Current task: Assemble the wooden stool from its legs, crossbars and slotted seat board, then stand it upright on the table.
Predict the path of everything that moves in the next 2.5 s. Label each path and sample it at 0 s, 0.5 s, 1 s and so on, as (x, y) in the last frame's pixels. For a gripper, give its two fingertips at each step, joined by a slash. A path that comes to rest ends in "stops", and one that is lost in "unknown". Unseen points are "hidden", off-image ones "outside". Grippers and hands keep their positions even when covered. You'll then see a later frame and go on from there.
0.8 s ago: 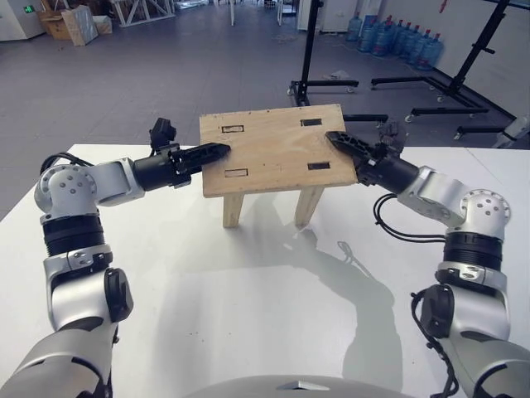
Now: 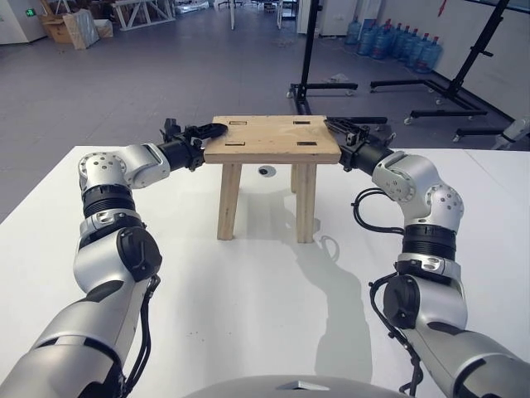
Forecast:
left gripper: (227, 128)/(225, 141) (186, 143)/(167, 153) (146, 158)/(109, 166) (142, 158)/(102, 166) (145, 157)/(105, 164) (147, 154)/(107, 162)
right gripper: (325, 122)/(324, 138) (347, 131)/(364, 141) (369, 139)/(404, 144) (373, 148)/(412, 153) stops

